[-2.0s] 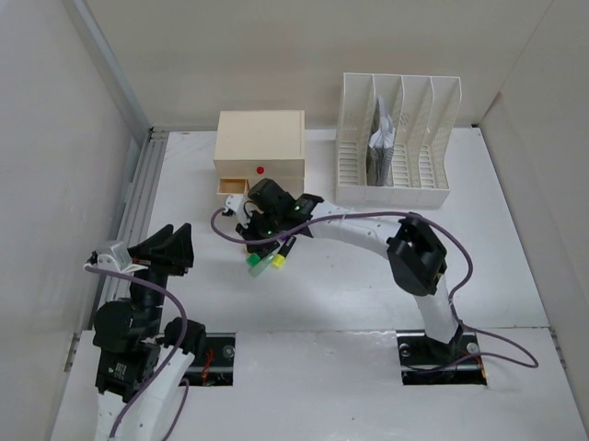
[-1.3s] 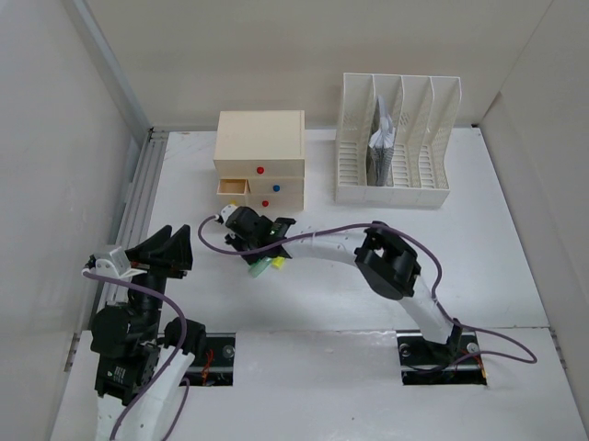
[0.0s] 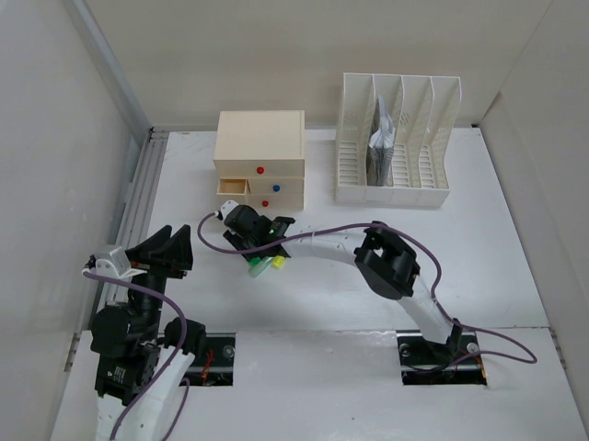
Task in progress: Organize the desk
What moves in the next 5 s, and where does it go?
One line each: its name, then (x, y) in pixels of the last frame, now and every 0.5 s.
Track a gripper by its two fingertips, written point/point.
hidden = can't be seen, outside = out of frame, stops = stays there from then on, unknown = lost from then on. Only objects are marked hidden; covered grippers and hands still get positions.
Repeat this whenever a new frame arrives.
robot's right gripper: (244, 251)/(250, 244) (246, 253)/(248, 251) (237, 236)/(238, 234) (223, 196)/(224, 193) (235, 187)/(236, 184) (235, 187)/(237, 184) (235, 191)/(240, 181) (238, 184)/(238, 184) (231, 201)/(231, 201) (242, 188)/(242, 188) (242, 190)/(242, 190)

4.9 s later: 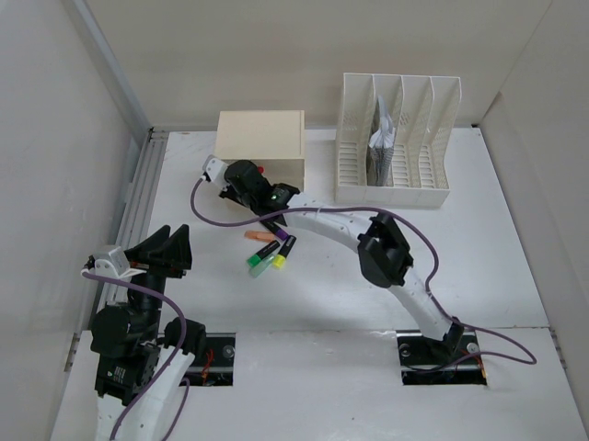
robot's left gripper: (168, 225)/(184, 224) (177, 223)/(201, 220) (237, 223)/(240, 220) (258, 199)/(268, 191) (271, 188)/(279, 180) (273, 191)/(280, 184) (275, 193)/(281, 187) (273, 190)/(278, 186) (272, 190)/(278, 185) (275, 189)/(279, 186) (274, 198)/(278, 195)
robot's right gripper: (241, 184)/(241, 184) (258, 190)/(272, 161) (333, 122)/(348, 111) (341, 143)/(344, 140) (351, 144)/(353, 141) stops

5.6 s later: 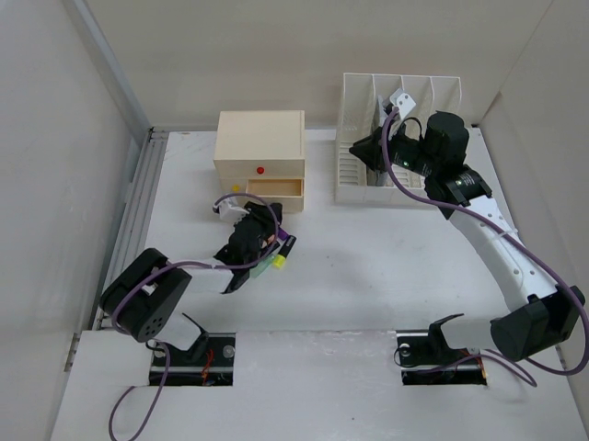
robot's left gripper: (274, 209)/(279, 204) (276, 218)/(295, 206) (207, 207)/(220, 202) (155, 232)/(183, 225) (157, 230)/(186, 228) stops
robot's right gripper: (349, 148)/(352, 145) (337, 167)/(352, 143) (307, 195)/(308, 190) (278, 244)/(276, 232) (256, 231)/(254, 222) (259, 243)/(256, 234) (260, 243)/(258, 233) (258, 242)/(256, 230) (256, 241)/(256, 241) (255, 250)/(253, 241) (252, 225)/(252, 225)

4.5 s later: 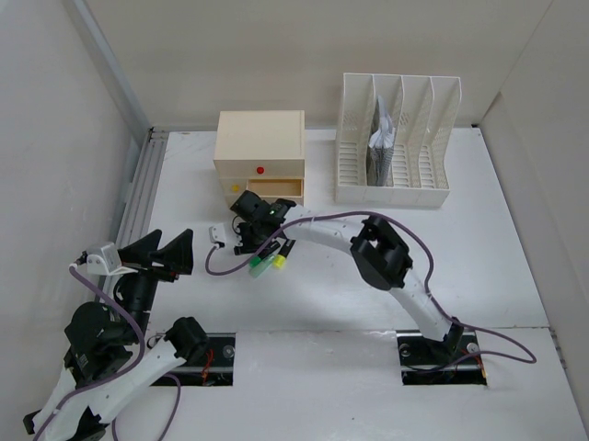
robot's right gripper: (255, 250)/(253, 241) (252, 225)/(252, 225) (253, 224)/(253, 224) (254, 229)/(254, 229) (253, 237)/(253, 237) (248, 241)/(248, 236) (252, 251)/(250, 245) (254, 255)/(252, 248) (256, 255)/(253, 245) (258, 253)/(255, 244) (262, 261)/(258, 253)

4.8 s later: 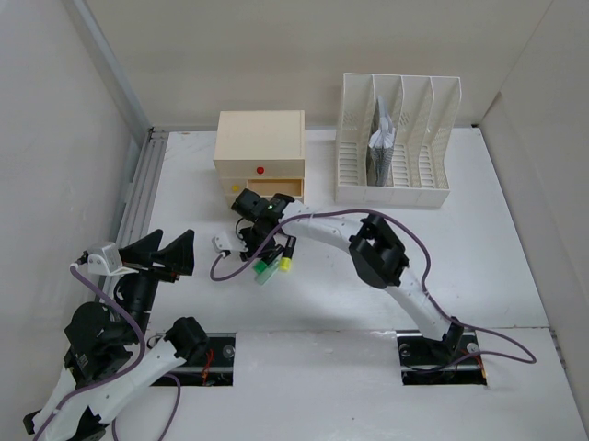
translucent orange pen: hidden hidden hidden hidden (268, 249) hidden hidden hidden (279, 192) stops
robot's right gripper: (260, 258)/(256, 249) (262, 262)/(258, 253) (262, 263)/(257, 253) (262, 262)/(259, 256) (260, 248)/(259, 241) (258, 198)/(258, 190) (273, 184)/(274, 177) (274, 192)/(277, 179) (275, 227)/(274, 224) (281, 276)/(278, 270) (276, 284)/(271, 274)

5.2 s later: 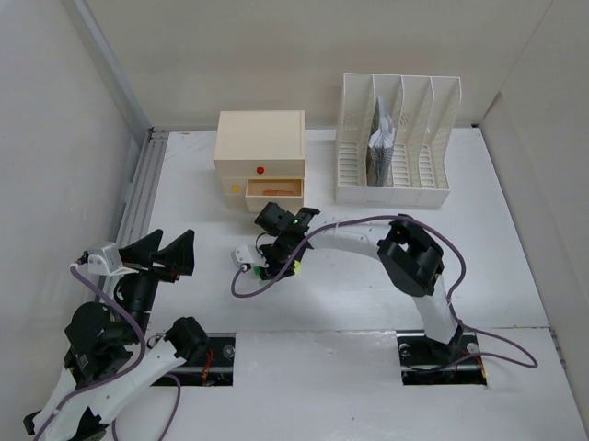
robot's right gripper: (275, 282)/(269, 270) (276, 282)/(271, 271) (273, 281)/(270, 275) (272, 268)/(269, 261) (263, 223)/(262, 216) (277, 185)/(278, 178) (281, 183)/(282, 170) (273, 188)/(273, 188) (279, 209)/(279, 209) (289, 188)/(289, 188) (286, 217)/(287, 191)

